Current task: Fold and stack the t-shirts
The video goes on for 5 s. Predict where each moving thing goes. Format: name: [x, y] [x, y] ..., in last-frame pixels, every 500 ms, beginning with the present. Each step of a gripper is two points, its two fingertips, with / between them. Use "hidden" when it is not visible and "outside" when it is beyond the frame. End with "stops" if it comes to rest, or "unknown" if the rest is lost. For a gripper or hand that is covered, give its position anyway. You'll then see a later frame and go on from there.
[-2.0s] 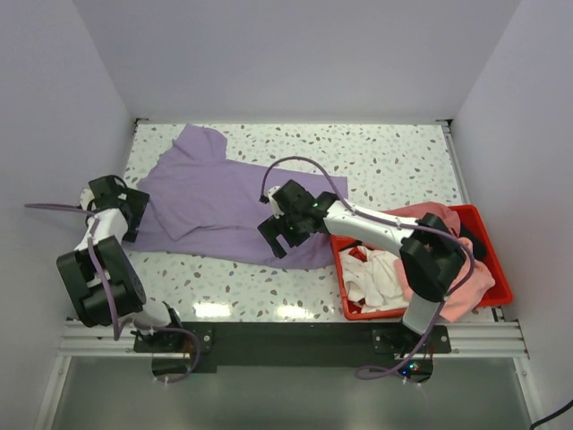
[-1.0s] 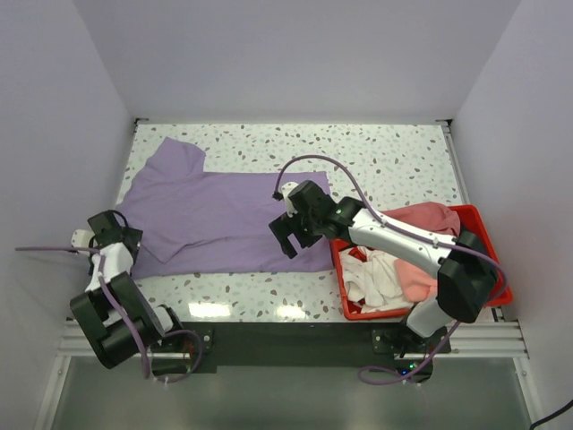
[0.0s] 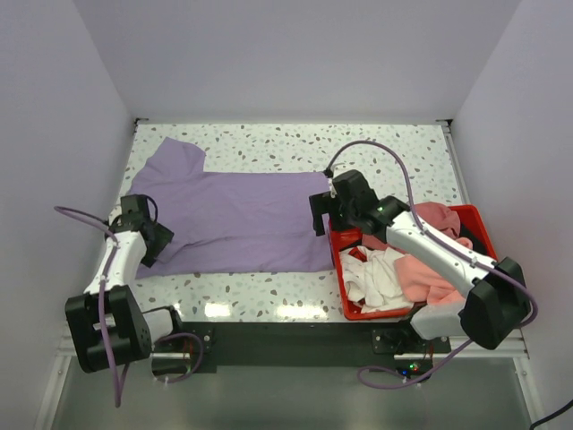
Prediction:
robot's left gripper: [156, 259]/[168, 242] [161, 261]/[167, 252] [159, 264]/[165, 257] [162, 257]/[162, 256] [161, 258]/[161, 257] [158, 262]/[162, 257] [159, 257]/[159, 257] [157, 252]/[158, 250] [161, 262]/[169, 252] [160, 260]/[167, 251] [163, 259]/[165, 257]

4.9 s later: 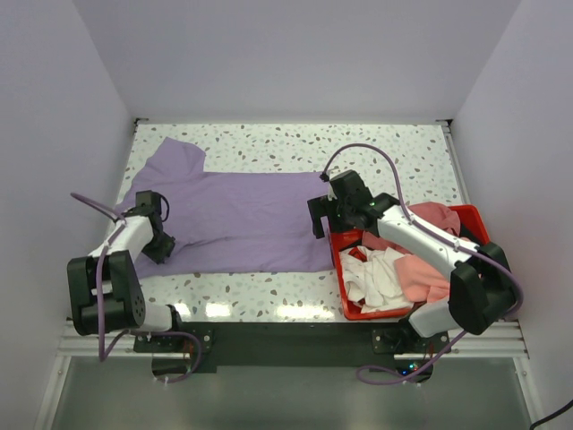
robot's left gripper: [162, 261]/[167, 256] [163, 258]/[163, 258] [157, 241]/[157, 241] [161, 230]/[161, 230] [169, 219]/[169, 219] [176, 213]/[176, 213] [185, 213]/[185, 213] [187, 211]/[188, 211] [172, 209]/[199, 197] [163, 231]/[188, 213] [160, 252]/[181, 231]
robot's right gripper: [314, 232]/[342, 223] [315, 232]/[343, 223] [316, 232]/[344, 223] [317, 231]/[345, 223] [318, 232]/[347, 223] [320, 231]/[348, 223] [320, 232]/[348, 223] [320, 232]/[349, 223] [318, 232]/[347, 224] [281, 234]/[308, 221] [282, 252]/[310, 242]

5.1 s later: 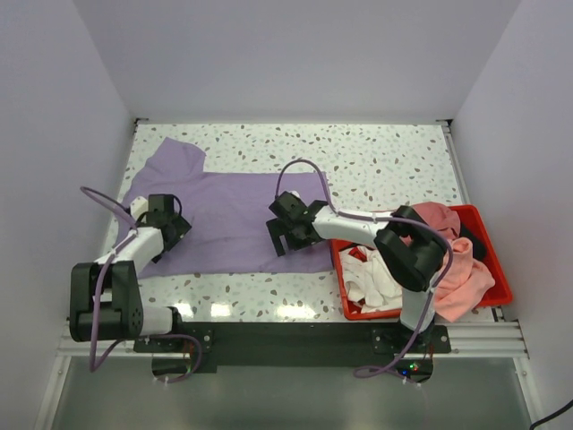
purple t-shirt: [223, 218] [221, 225] [218, 231] [217, 236] stops
robot's left gripper: [159, 253]/[180, 232] [157, 258]/[176, 234] [155, 271]/[172, 245] [147, 208]/[164, 182] [156, 149]/[175, 131] [157, 161]/[176, 147] [159, 159]/[166, 155] [161, 160]/[161, 160] [156, 166]/[156, 166] [154, 180]/[154, 180] [148, 181]/[148, 181]
robot's right gripper: [282, 253]/[309, 243] [282, 265]/[310, 254] [286, 267]/[314, 255] [267, 216]/[296, 205] [306, 188]/[336, 183] [315, 192]/[344, 188] [316, 194]/[346, 190] [306, 182]/[334, 180] [308, 177]/[331, 179] [314, 181]/[326, 183] [322, 186]/[323, 186]

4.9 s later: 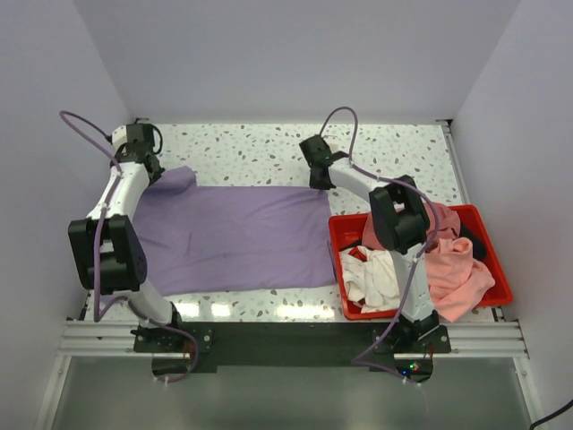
purple t-shirt: [218, 237] [223, 241] [227, 250] [229, 255] [230, 256] [230, 256] [229, 256] [227, 256] [234, 238] [245, 242] [248, 236]
robot's left gripper: [148, 180]/[148, 180] [138, 198]/[138, 198] [133, 230]/[133, 230] [122, 235]/[122, 235] [123, 259]/[124, 257] [115, 272]/[125, 238] [135, 257]/[152, 229] [148, 264]/[166, 241] [170, 214]/[192, 197] [224, 170]/[248, 162] [250, 153]/[273, 150]
robot's right gripper: [322, 186]/[323, 186] [319, 190]/[320, 190] [328, 206]/[328, 206] [326, 211]/[327, 211] [330, 219]/[331, 218] [315, 227]/[341, 221] [287, 224]/[316, 214] [267, 250]/[293, 237] [272, 273]/[295, 257] [240, 326]/[256, 301] [220, 300]/[239, 276]

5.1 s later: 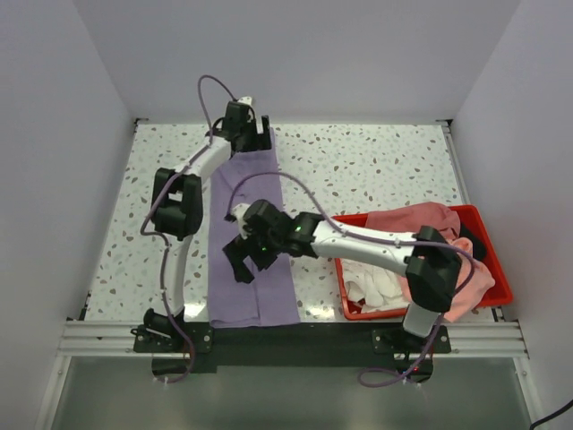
purple t-shirt: [249, 235] [249, 235] [249, 235] [249, 235] [248, 236] [247, 237] [247, 237] [247, 237] [245, 233] [242, 225] [240, 216]
robot's left gripper: [246, 146]/[271, 144] [223, 150]/[250, 149] [226, 169]/[246, 170] [225, 174]/[239, 175] [219, 180]/[230, 180] [202, 191]/[216, 190] [186, 196]/[203, 193] [188, 207]/[217, 197] [208, 230]/[234, 219] [217, 212]/[242, 202] [212, 200]/[237, 189]
robot's right gripper: [237, 277]/[258, 257] [305, 207]/[336, 201] [323, 213]/[354, 209] [326, 212]/[358, 209] [326, 213]/[358, 209] [326, 213]/[357, 210] [324, 215]/[355, 211] [307, 224]/[335, 216] [266, 266]/[290, 251] [251, 251]/[275, 237] [251, 223]/[276, 213]

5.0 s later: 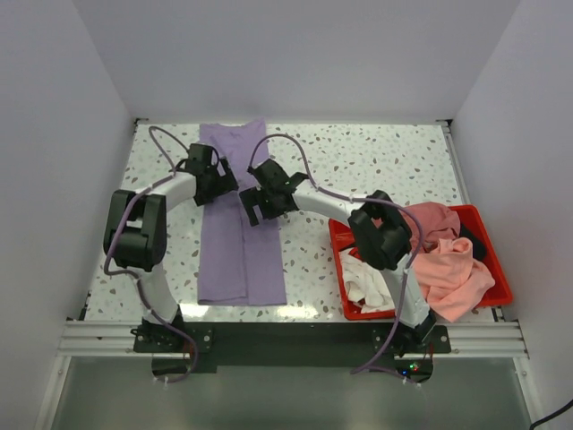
purple t-shirt: [240, 216] [239, 215] [239, 215] [239, 215] [239, 215] [239, 215] [239, 215] [240, 215] [239, 209] [239, 190] [239, 184]
robot's left gripper: [212, 200]/[237, 189] [201, 243]/[226, 227] [196, 291]/[218, 269] [205, 292]/[216, 280] [209, 288]/[209, 288] [209, 287]/[209, 287] [208, 285]/[208, 285] [206, 282]/[206, 282] [211, 263]/[211, 263] [210, 211]/[210, 211] [206, 188]/[206, 188]
robot's right gripper: [251, 224]/[276, 213] [260, 227]/[286, 216] [266, 239]/[292, 228] [267, 239]/[292, 229] [273, 260]/[297, 245] [276, 306]/[290, 284] [281, 305]/[287, 297] [287, 303]/[287, 303] [275, 268]/[275, 268] [265, 215]/[266, 214] [271, 188]/[271, 188]

